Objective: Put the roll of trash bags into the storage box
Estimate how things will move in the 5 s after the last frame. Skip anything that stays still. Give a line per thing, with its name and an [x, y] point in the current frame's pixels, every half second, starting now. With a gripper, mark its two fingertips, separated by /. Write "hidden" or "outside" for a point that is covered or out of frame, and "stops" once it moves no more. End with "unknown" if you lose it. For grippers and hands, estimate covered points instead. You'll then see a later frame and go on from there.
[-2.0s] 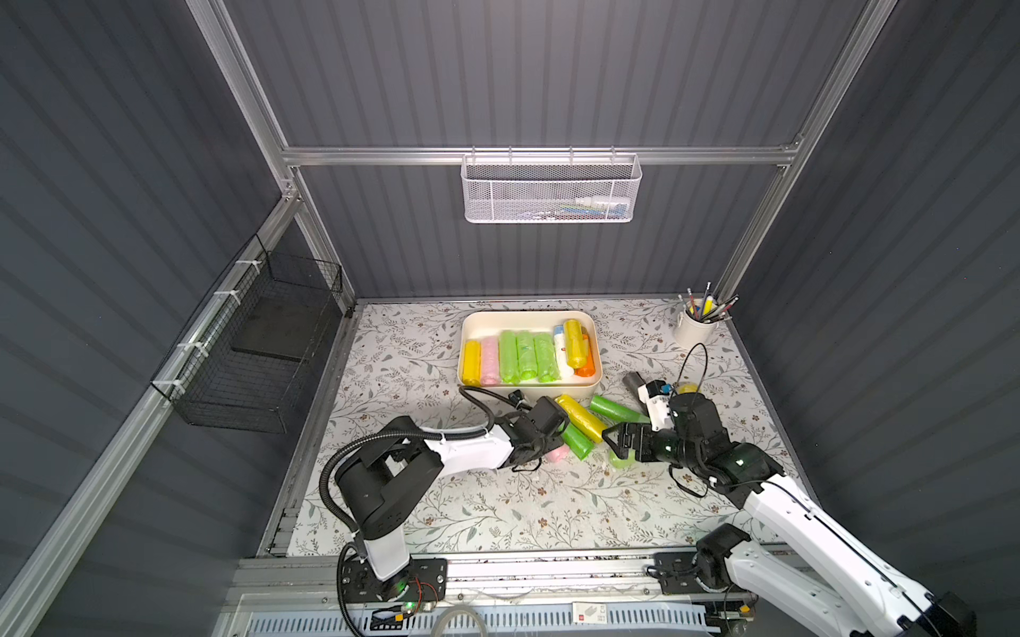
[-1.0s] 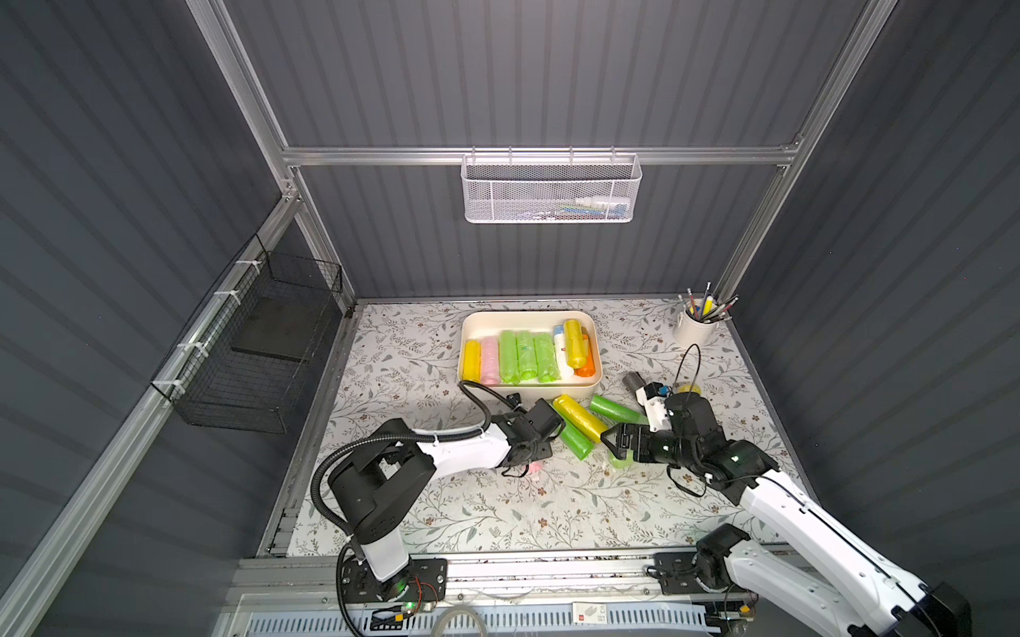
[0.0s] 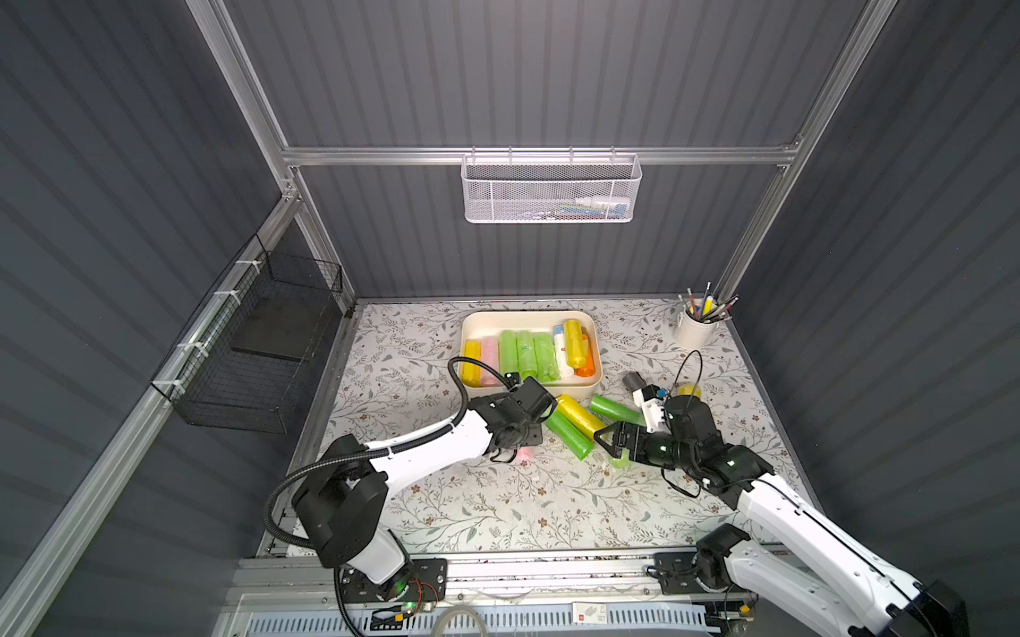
pink trash bag roll: [524, 436] [534, 415] [543, 396] [551, 370] [554, 355] [553, 347] stops
left gripper: [537, 436]/[513, 436] [547, 416]/[523, 416] [556, 399]/[532, 398] [564, 375]/[540, 373] [567, 361]/[543, 361] [566, 353]/[542, 353] [566, 348]/[547, 354] [561, 342]/[550, 358] [556, 337]/[554, 362] [530, 365]/[530, 393] [497, 404]/[497, 434]
right gripper: [594, 433]/[614, 455] [593, 424]/[614, 449] [600, 424]/[619, 453] [605, 424]/[624, 455] [608, 426]/[626, 457] [608, 429]/[626, 459] [608, 432]/[625, 461] [611, 434]/[626, 462] [613, 436]/[628, 463] [599, 434]/[611, 459] [579, 431]/[588, 454]

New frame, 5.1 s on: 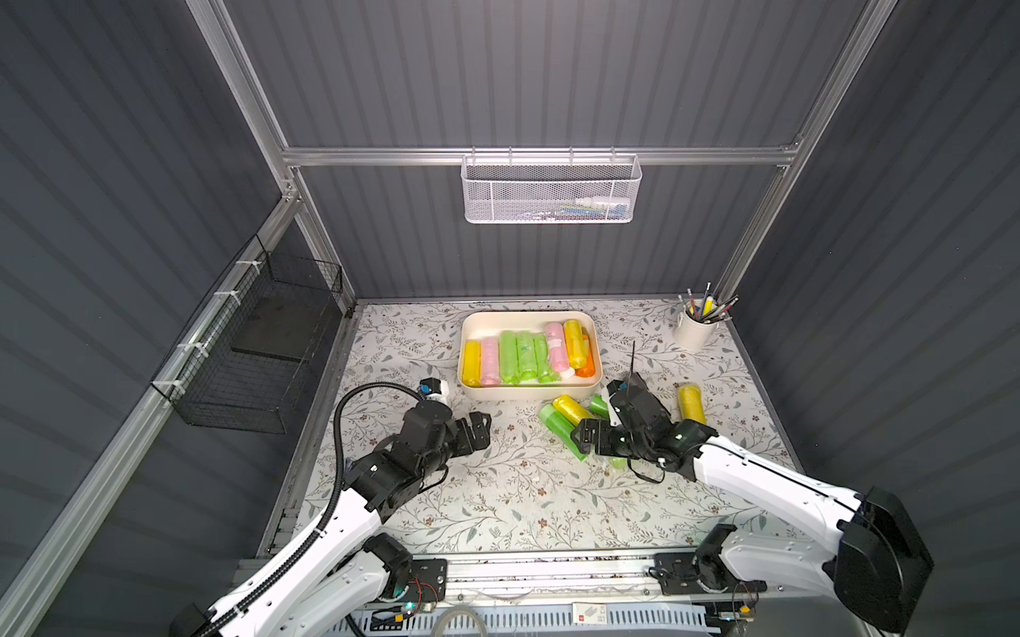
left gripper: [488, 414]/[488, 444] [489, 425]/[487, 456] [497, 439]/[490, 467] stops
right gripper: [574, 430]/[582, 452] [551, 426]/[560, 451] [547, 425]/[557, 452] [550, 428]/[561, 455] [550, 425]/[561, 452] [550, 423]/[562, 450] [550, 421]/[561, 449] [552, 419]/[560, 448] [565, 422]/[558, 445] [573, 424]/[555, 439] [572, 421]/[551, 430]

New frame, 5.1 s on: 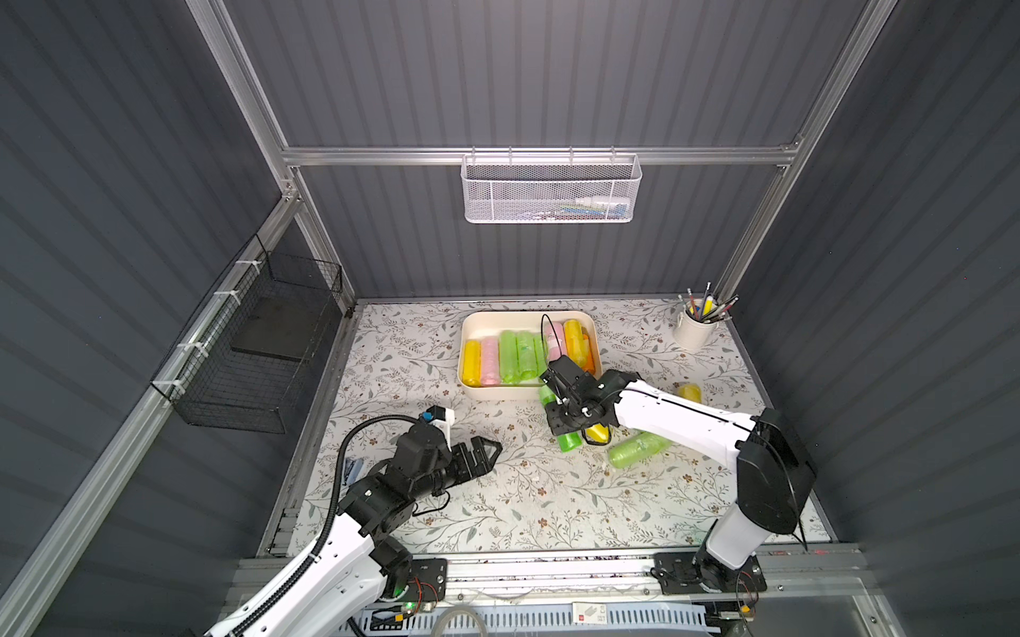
bright green trash bag roll: [559, 419] [559, 414] [562, 411] [563, 406] [559, 392] [553, 371] [547, 354] [544, 344] [541, 339] [539, 338] [539, 346]
left gripper: [500, 444]/[491, 468] [502, 433]/[491, 462] [507, 426]/[496, 452] [512, 419]/[499, 445] [516, 410]/[501, 439] [518, 403]/[503, 434] [516, 399]/[502, 432] [513, 399]/[502, 433] [514, 397]/[504, 429] stops
right gripper: [572, 420]/[550, 428] [572, 419]/[550, 427] [574, 415]/[550, 421] [575, 409]/[552, 414] [571, 393]/[546, 398] [565, 372]/[541, 377] [560, 354]/[536, 359] [557, 343]/[533, 348] [554, 338]/[530, 343] stops

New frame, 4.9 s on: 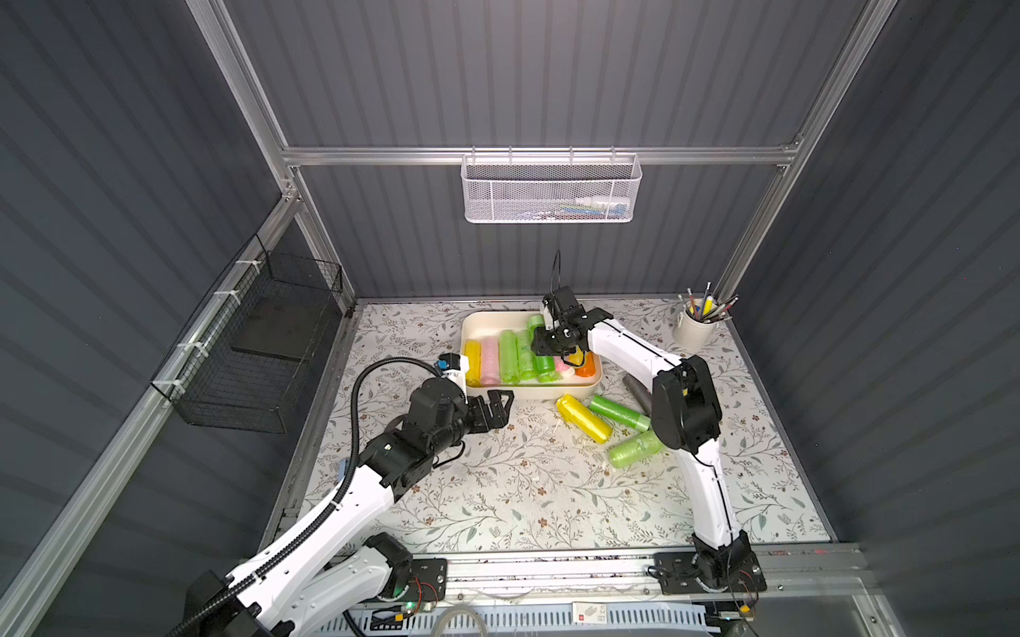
left gripper: [513, 392]/[505, 425] [513, 392]/[505, 425] [511, 394]/[505, 426] [513, 399]/[506, 430] [524, 409]/[517, 433] [542, 419]/[533, 441] [560, 425]/[553, 448] [575, 417]/[568, 439] [588, 414]/[579, 435] stops
right gripper: [553, 342]/[529, 347] [545, 319]/[536, 341] [546, 316]/[545, 340] [560, 343]/[570, 365] [589, 382]/[600, 405] [606, 409]/[619, 435] [612, 419]/[626, 446] [614, 429]/[630, 456] stops

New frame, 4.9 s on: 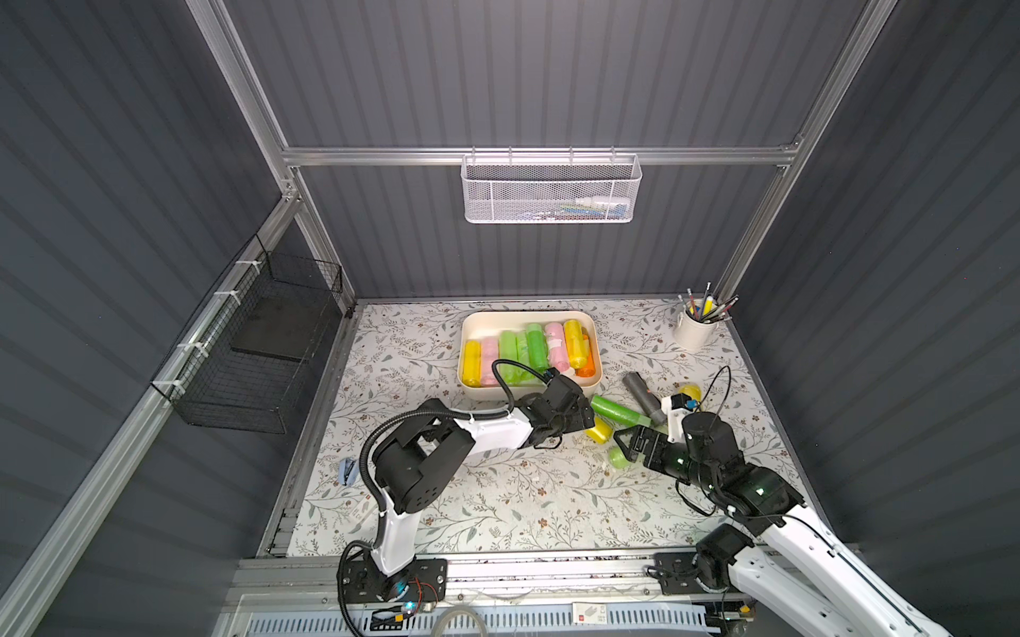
yellow trash bag roll: [583, 419] [583, 421] [583, 422] [573, 427] [566, 428] [558, 428] [550, 428] [541, 417] [529, 395] [521, 379] [514, 360]
left gripper: [593, 412]/[577, 430] [594, 415]/[577, 430] [594, 418]/[574, 430] [586, 426]/[562, 431] [579, 429]/[554, 430] [571, 430]/[546, 431] [563, 431]/[538, 431] [553, 420]/[528, 420] [542, 398]/[517, 398] [534, 382]/[508, 382] [526, 363]/[501, 364]
right gripper: [614, 433]/[630, 460] [615, 434]/[630, 461] [618, 436]/[633, 463] [618, 435]/[633, 463] [614, 435]/[629, 460] [609, 430]/[626, 455] [605, 426]/[624, 450] [597, 415]/[619, 439] [586, 398]/[610, 422] [575, 383]/[602, 408] [573, 378]/[600, 401]

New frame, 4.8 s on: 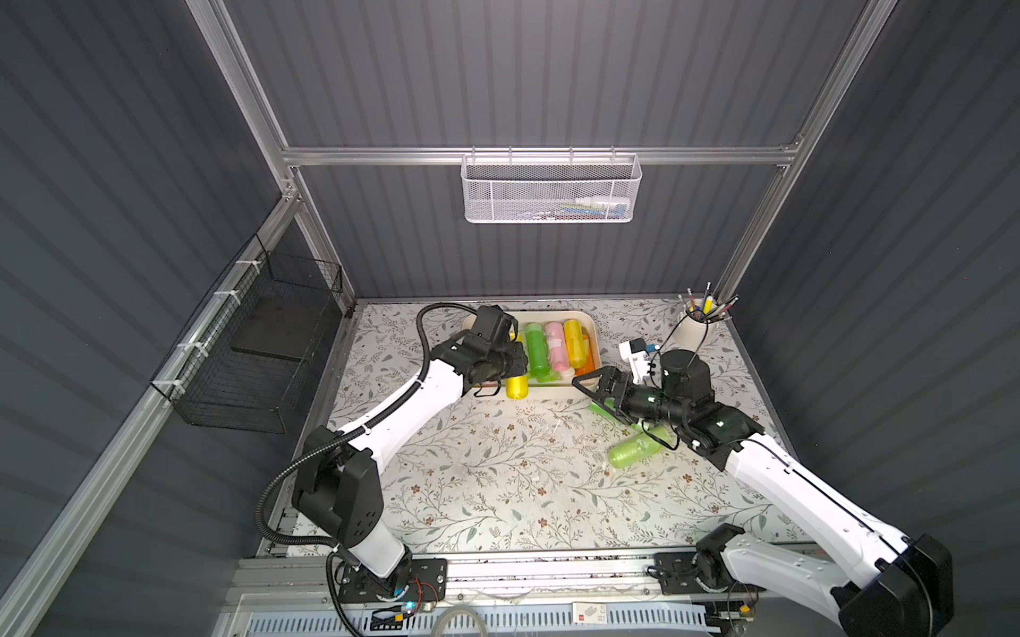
yellow trash bag roll: [516, 365] [508, 351] [512, 338] stops
left gripper: [529, 368]/[504, 368] [520, 353]/[496, 355] [523, 338]/[500, 341] [526, 342]/[504, 346] [526, 316]/[523, 337] [511, 333]/[513, 362] [497, 381]/[495, 406] [506, 410]/[495, 432] [513, 412]/[498, 436] stops
right gripper: [572, 379]/[599, 403] [574, 374]/[602, 397] [577, 369]/[604, 389] [583, 368]/[609, 387] [595, 374]/[617, 394] [612, 391]/[629, 412] [622, 414]/[638, 436] [623, 426]/[647, 450] [624, 432]/[654, 458] [627, 436]/[657, 463] [630, 441]/[658, 465]

